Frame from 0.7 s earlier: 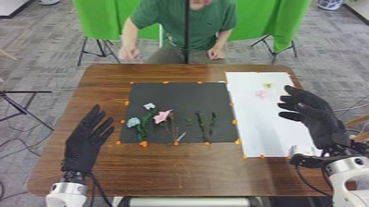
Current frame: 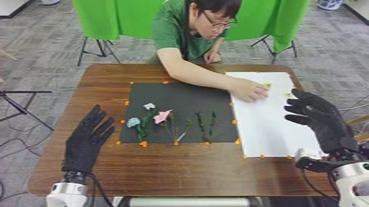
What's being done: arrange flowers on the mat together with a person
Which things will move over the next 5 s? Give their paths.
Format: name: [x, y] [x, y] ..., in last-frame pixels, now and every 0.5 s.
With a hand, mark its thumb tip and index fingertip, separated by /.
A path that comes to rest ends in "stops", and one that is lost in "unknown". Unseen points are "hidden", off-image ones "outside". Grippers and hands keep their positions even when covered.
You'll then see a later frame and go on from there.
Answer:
pale yellow flower: [289, 95] hidden hidden hidden hidden hidden hidden hidden hidden hidden [197, 103]
right robot hand: [285, 117]/[284, 108] [278, 117]/[277, 107] [272, 116]/[271, 107] [268, 115]/[266, 106] [270, 108]/[271, 98] [272, 99]/[278, 83] [282, 96]/[285, 78] [285, 95]/[287, 83] [285, 99]/[285, 88] [262, 93]/[260, 83] [216, 103]/[212, 94]
human hand on the left: [261, 95]/[267, 94] [226, 87]/[232, 89] [191, 80]/[197, 83] [164, 66]/[168, 71] [168, 44]/[166, 49] [173, 44]/[170, 49] stops

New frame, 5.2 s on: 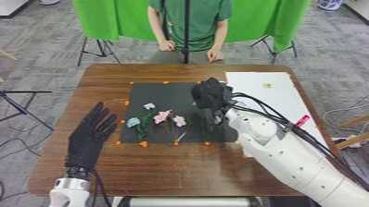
yellow flower: [268, 85] [268, 85] [268, 85] [268, 85] [268, 85] [268, 85] hidden hidden hidden hidden [221, 121]
right robot hand: [198, 106]/[193, 98] [202, 110]/[198, 102] [205, 110]/[201, 98] [216, 110]/[214, 95] [241, 109]/[241, 96] [266, 108]/[269, 97] [273, 107]/[277, 96] [270, 105]/[274, 94] [266, 104]/[270, 93] [261, 105]/[264, 94] [256, 105]/[259, 94]
human hand on the left: [174, 44]/[172, 49] [174, 44]/[172, 49] [174, 44]/[172, 49] [187, 48]/[187, 53] [220, 58]/[225, 62] [253, 67]/[262, 70] [266, 80]/[274, 81] [242, 103]/[248, 102] outside outside outside

